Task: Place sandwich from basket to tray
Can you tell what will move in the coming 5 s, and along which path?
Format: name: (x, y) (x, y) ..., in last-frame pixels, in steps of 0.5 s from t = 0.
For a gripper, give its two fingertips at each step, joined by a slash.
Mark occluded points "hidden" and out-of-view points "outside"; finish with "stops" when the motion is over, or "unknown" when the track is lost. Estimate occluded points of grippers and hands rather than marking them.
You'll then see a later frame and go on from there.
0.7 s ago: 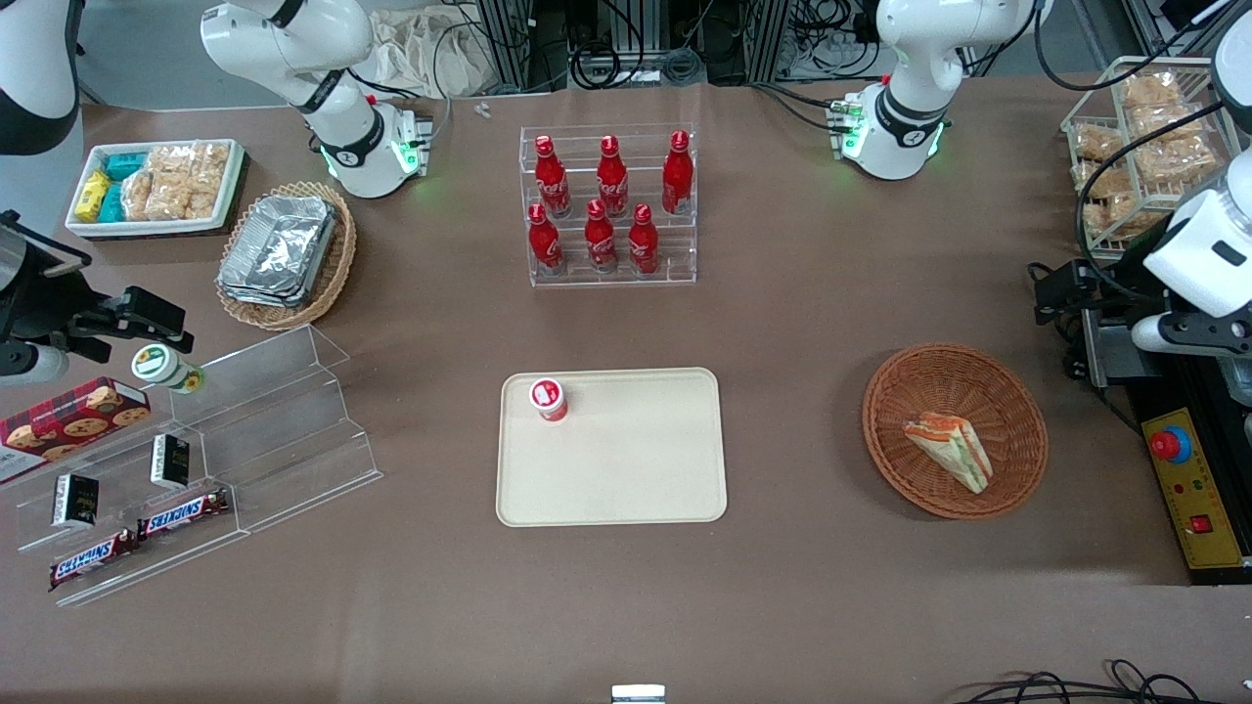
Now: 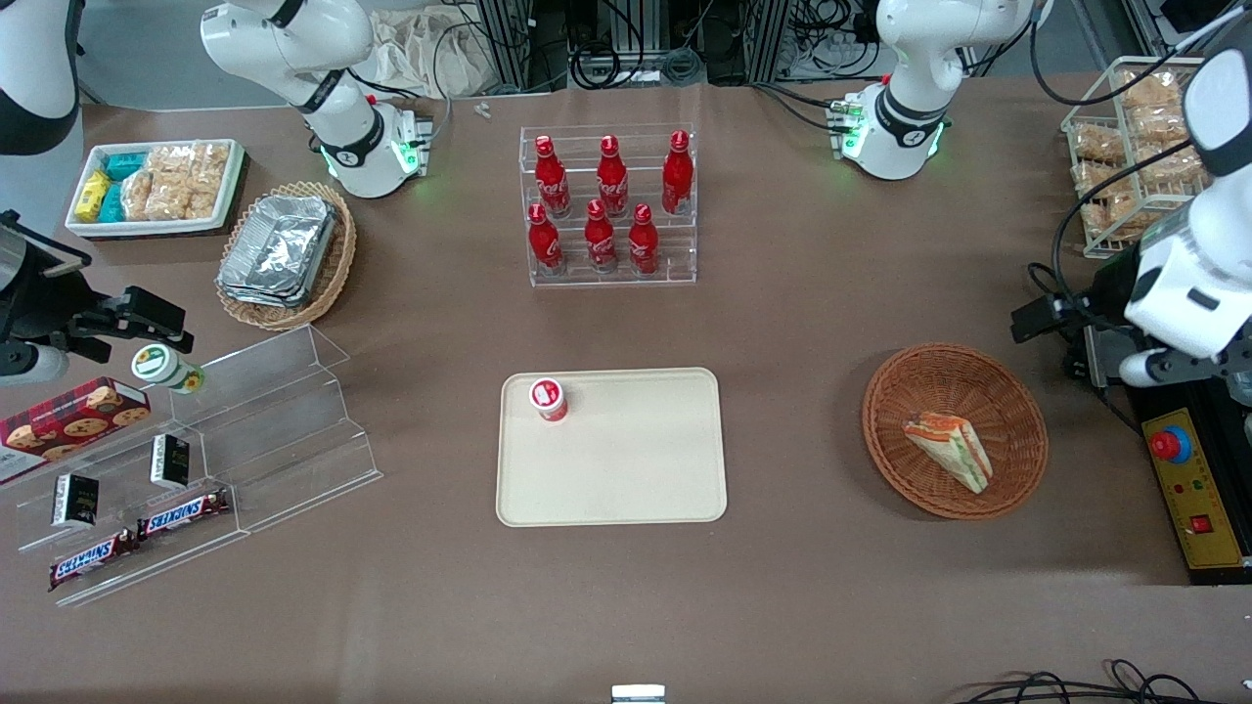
wrapped triangular sandwich: (951, 448) (951, 448) (951, 448) (951, 448) (957, 444) (978, 430) (997, 402) (904, 377) (759, 403) (698, 444) (689, 453)
gripper: (1014, 341)/(1086, 329) (969, 401)/(1019, 372) (951, 436)/(985, 399) (945, 452)/(973, 414) (947, 453)/(962, 430) (962, 452)/(968, 441) (1011, 400)/(1019, 391) (918, 358)/(931, 354) (731, 390)/(744, 389) (689, 429)/(701, 429) (677, 440)/(699, 441)

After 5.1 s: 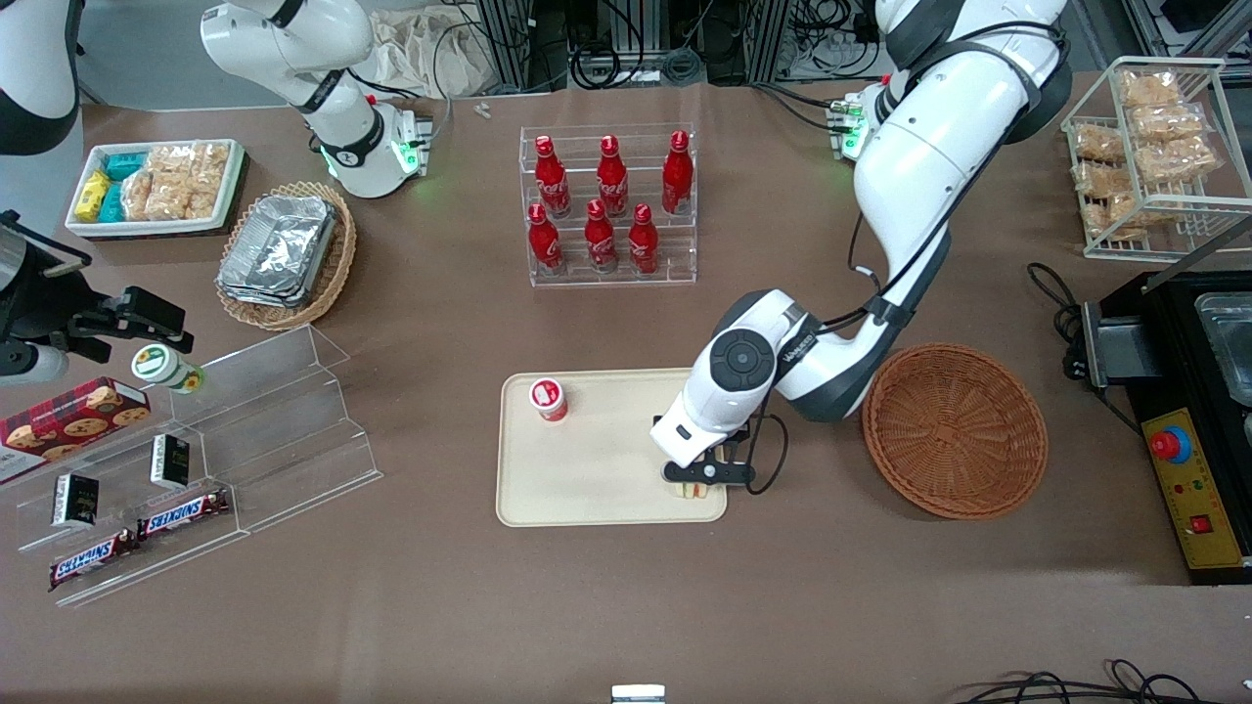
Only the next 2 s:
gripper: (673, 445)/(706, 446) (738, 455)/(800, 446) (883, 414)/(947, 393) (997, 339)/(1068, 332) unknown

